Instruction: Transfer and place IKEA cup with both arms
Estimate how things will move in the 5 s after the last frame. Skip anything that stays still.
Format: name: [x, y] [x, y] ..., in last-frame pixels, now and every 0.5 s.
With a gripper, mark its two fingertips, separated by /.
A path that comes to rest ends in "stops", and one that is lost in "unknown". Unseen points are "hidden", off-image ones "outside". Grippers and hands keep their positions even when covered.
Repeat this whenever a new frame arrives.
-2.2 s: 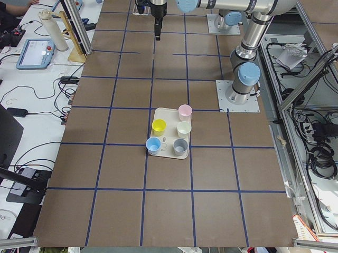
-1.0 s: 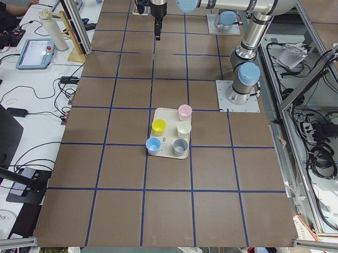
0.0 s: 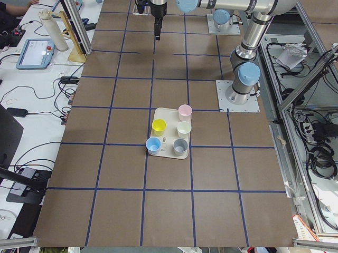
black two-finger gripper: [158, 41]/[158, 36] [158, 41]/[158, 36] [158, 41]/[158, 36] [158, 41]/[158, 36] [158, 41]/[158, 36] [158, 41]/[158, 36] [159, 40]/[159, 36] [160, 40]/[160, 36] [163, 45]/[163, 40] [164, 37]/[163, 35] [161, 17]/[160, 18]

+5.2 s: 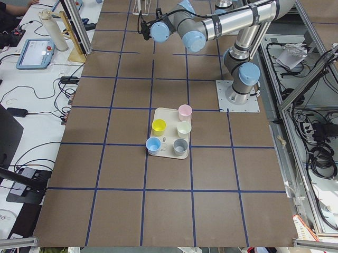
light blue cup: hidden hidden hidden hidden hidden hidden hidden hidden hidden [172, 11] [169, 46]
black two-finger gripper: [160, 8]/[158, 12] [161, 5]/[161, 8] [163, 2]/[163, 4] [165, 0]/[165, 2] [167, 0]/[167, 2] [169, 0]/[169, 2] [170, 0]/[170, 2] [170, 3]/[170, 5] [171, 7]/[171, 8] [171, 10]/[171, 12] [166, 50]/[166, 49]

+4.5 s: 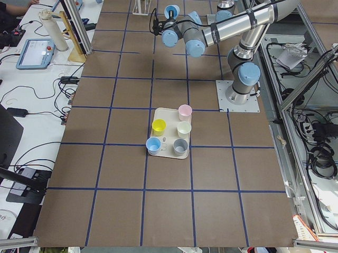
light blue cup: [172, 11] [169, 47] [165, 79] [160, 98] [160, 102] [160, 107] [161, 109] stops
black two-finger gripper: [171, 11]/[171, 12] [165, 52]/[166, 51] [159, 86]/[160, 84] [153, 103]/[154, 102] [152, 108]/[153, 107] [150, 114]/[151, 112] [149, 116]/[152, 113] [151, 101]/[154, 97] [154, 78]/[155, 74] [157, 55]/[157, 51] [160, 42]/[159, 38]

